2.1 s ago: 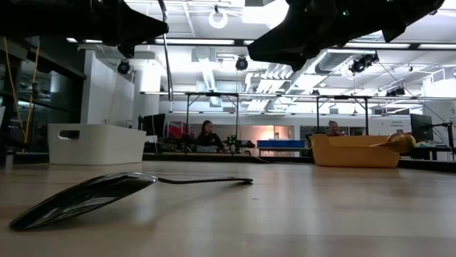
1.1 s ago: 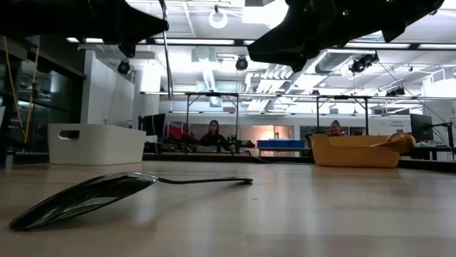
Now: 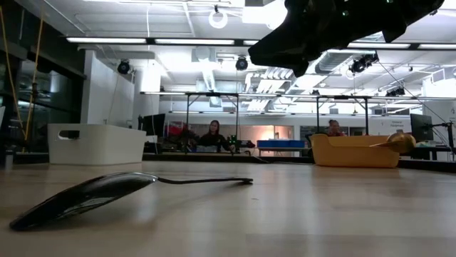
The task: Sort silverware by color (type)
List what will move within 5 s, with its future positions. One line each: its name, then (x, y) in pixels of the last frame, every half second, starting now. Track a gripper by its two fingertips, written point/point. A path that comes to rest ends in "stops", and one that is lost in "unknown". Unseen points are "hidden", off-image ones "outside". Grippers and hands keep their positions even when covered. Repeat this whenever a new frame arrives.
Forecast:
robot's left gripper: outside outside outside outside (106, 25)/(90, 24) (212, 57)/(208, 49) (217, 40)/(213, 28) (215, 45)/(211, 33) (215, 46)/(211, 34) (212, 59)/(209, 48) (210, 67)/(206, 57)
robot's right gripper: (249, 53)/(250, 61) (249, 53)/(250, 61) (249, 53)/(250, 61) (249, 53)/(250, 61) (249, 53)/(250, 61) (250, 55)/(251, 62) (250, 53)/(251, 60) (249, 49)/(249, 56) (250, 38)/(248, 47) (224, 58)/(218, 66) (215, 138)/(205, 137)

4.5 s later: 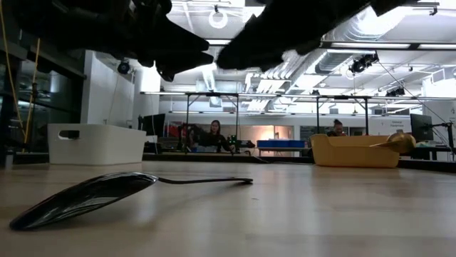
silver spoon: (123, 191) (120, 192) (117, 192) (120, 193) (161, 183) hidden hidden hidden hidden hidden hidden
robot's left gripper: (212, 59)/(209, 48) (210, 67)/(206, 57) (209, 71)/(205, 61) (206, 79)/(202, 69) (203, 76)/(198, 67) (168, 56)/(159, 44) (174, 37)/(166, 28) outside outside outside outside
robot's right gripper: (224, 58)/(218, 66) (215, 138)/(205, 137) (220, 190)/(210, 185) (228, 203)/(218, 196) (244, 208)/(241, 207) (297, 203)/(296, 203) (273, 84)/(273, 85) outside outside outside outside

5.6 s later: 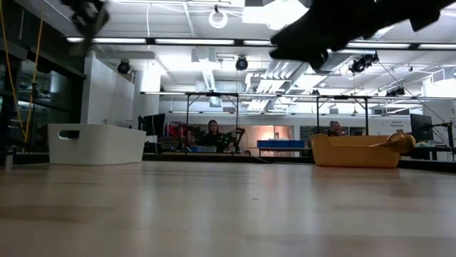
robot's left gripper: outside outside outside outside outside outside outside outside outside outside (193, 18)/(193, 18)
robot's right gripper: (271, 40)/(269, 53) (276, 42)/(274, 58) (275, 42)/(273, 58) (275, 43)/(273, 58) (276, 47)/(275, 62) (277, 51)/(276, 65) (277, 51)/(276, 65) (277, 51)/(276, 65) (278, 52)/(276, 67) (276, 49)/(274, 62) (263, 31)/(263, 43)

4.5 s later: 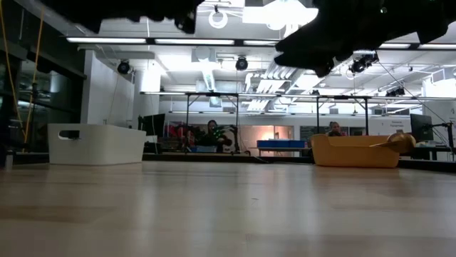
robot's left gripper: outside (193, 18)/(193, 18) (193, 20)/(193, 20) (179, 7)/(179, 7) (174, 8)/(174, 8) (174, 7)/(174, 7) (174, 7)/(174, 7) (174, 8)/(174, 8) (174, 8)/(174, 8) stops
robot's right gripper: (276, 49)/(274, 62) (263, 31)/(263, 43) (263, 29)/(263, 41) (263, 34)/(263, 45) (263, 33)/(263, 45) (263, 33)/(263, 45) (260, 29)/(262, 43) (260, 61)/(269, 65) (266, 111)/(276, 112) (271, 152)/(280, 151) (276, 164)/(285, 163)

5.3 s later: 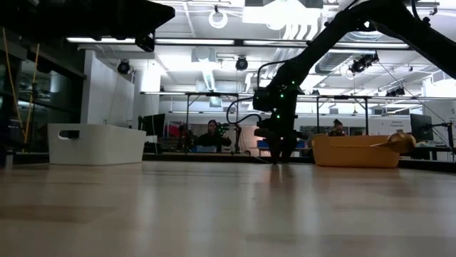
silver spoon: (281, 162) (279, 163) (275, 163) (282, 154) (288, 131) (259, 76) (242, 42) stops
robot's left gripper: (174, 12)/(174, 12) (174, 12)/(174, 12) (174, 12)/(174, 12) (172, 10)/(172, 10) (170, 6)/(170, 6) (183, 30)/(183, 30) (184, 35)/(184, 35) stops
robot's right gripper: (275, 167)/(284, 167) (277, 169)/(280, 169) (280, 168)/(280, 167) (260, 162)/(260, 162) (273, 121)/(273, 121) (240, 44)/(240, 44) stops

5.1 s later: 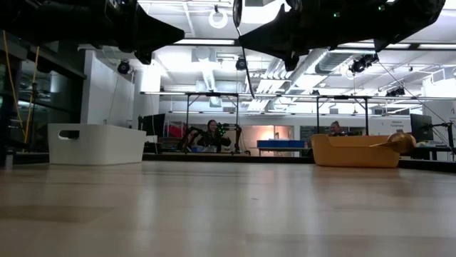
silver spoon: (242, 41) (241, 39) (240, 38) (241, 41) (235, 54) (177, 34) (176, 33) stops
robot's left gripper: (184, 35)/(184, 35) (212, 56)/(211, 50) (260, 73)/(264, 63) (263, 72)/(263, 71) (239, 73)/(239, 73) (183, 44)/(183, 44) (180, 43)/(180, 43) stops
robot's right gripper: (240, 42)/(240, 42) (239, 39)/(239, 39) (239, 37)/(239, 37) (240, 38)/(240, 38) (243, 48)/(244, 51) (254, 39)/(257, 46) (256, 50)/(259, 56) (256, 51)/(260, 57) (257, 54)/(260, 59) stops

